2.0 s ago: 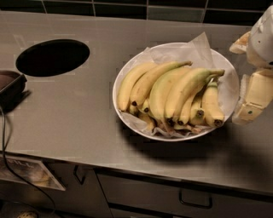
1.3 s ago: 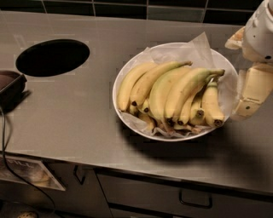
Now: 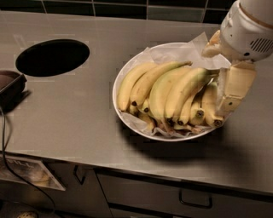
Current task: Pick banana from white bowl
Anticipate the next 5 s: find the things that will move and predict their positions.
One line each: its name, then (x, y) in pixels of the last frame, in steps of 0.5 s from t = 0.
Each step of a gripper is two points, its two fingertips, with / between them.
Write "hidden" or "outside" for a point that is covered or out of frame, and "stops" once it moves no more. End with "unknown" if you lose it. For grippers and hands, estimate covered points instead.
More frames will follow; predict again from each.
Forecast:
robot gripper: (203, 54)/(219, 114) (204, 52)/(219, 113) (202, 46)/(218, 109) (197, 43)/(221, 104) (193, 45)/(218, 101) (191, 49)/(212, 99) (188, 53)/(206, 98) (189, 51)/(207, 98) (190, 48)/(208, 98) (190, 47)/(208, 97) (189, 49)/(203, 92)

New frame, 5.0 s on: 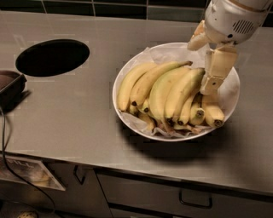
robot gripper: (189, 49)/(203, 92) (188, 49)/(200, 89) (189, 52)/(200, 89) (190, 56)/(201, 90) (193, 60)/(201, 90) (193, 61)/(201, 89) (195, 63)/(202, 89) (194, 63)/(200, 88) (192, 64)/(199, 87) (191, 66)/(197, 84) (189, 67)/(196, 82)

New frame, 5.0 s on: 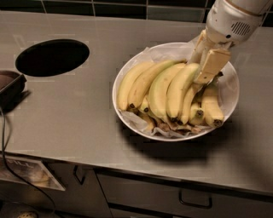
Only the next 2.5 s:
yellow banana: (181, 86) (182, 88) (184, 86) (188, 77) (193, 70) (198, 65)
robot gripper: (189, 67)/(196, 82) (195, 67)/(200, 81) (201, 60)/(203, 78) (207, 51)/(209, 69) (212, 42)/(214, 60) (216, 36)/(218, 55)

